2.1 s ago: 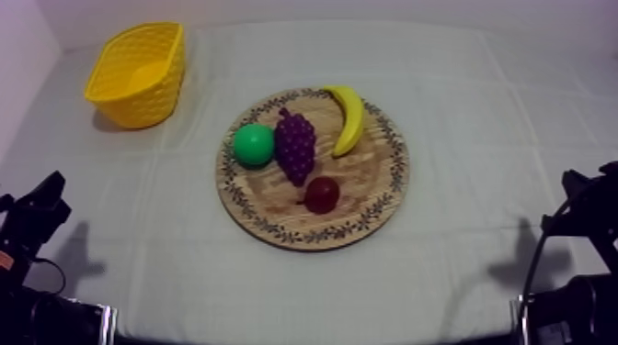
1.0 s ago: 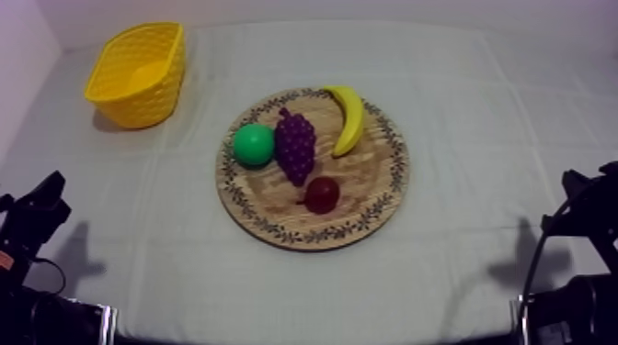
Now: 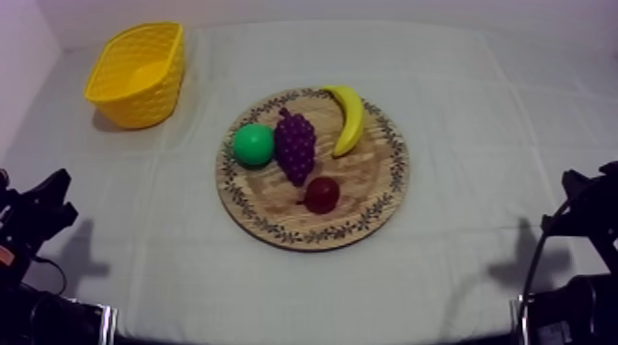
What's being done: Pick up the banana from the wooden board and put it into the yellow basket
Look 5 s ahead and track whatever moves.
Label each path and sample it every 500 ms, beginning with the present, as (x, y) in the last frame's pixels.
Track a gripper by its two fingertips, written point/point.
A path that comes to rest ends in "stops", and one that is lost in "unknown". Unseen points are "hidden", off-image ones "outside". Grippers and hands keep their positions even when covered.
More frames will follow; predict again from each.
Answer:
robot's left gripper: (67, 175)/(67, 175) (84, 109)/(84, 109) (165, 34)/(165, 34) (259, 28)/(259, 28) (297, 60)/(300, 60) (285, 69)/(328, 72) (299, 83)/(339, 86) (320, 92)/(357, 98) (334, 101)/(368, 107) (338, 114)/(367, 120) (341, 116)/(363, 123)

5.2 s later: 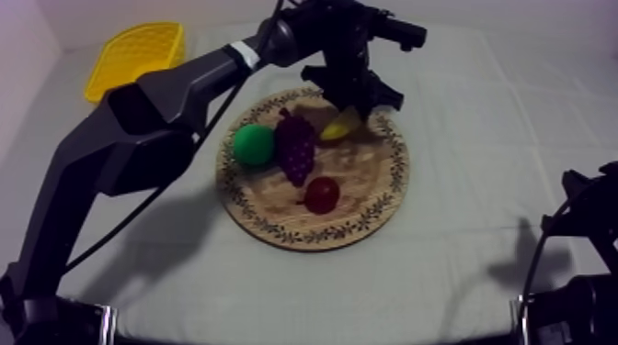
yellow banana: (349, 114) (267, 33) (166, 30) (138, 55) (144, 70) (151, 76) stops
robot's left gripper: (341, 109)/(362, 117) (271, 27)/(294, 34) (156, 26)/(178, 27) (134, 57)/(154, 56) (138, 70)/(158, 69) (139, 65)/(159, 64) (141, 56)/(141, 56) (114, 87)/(114, 87) (77, 170)/(77, 170) (73, 190)/(73, 190) (70, 183)/(70, 183)

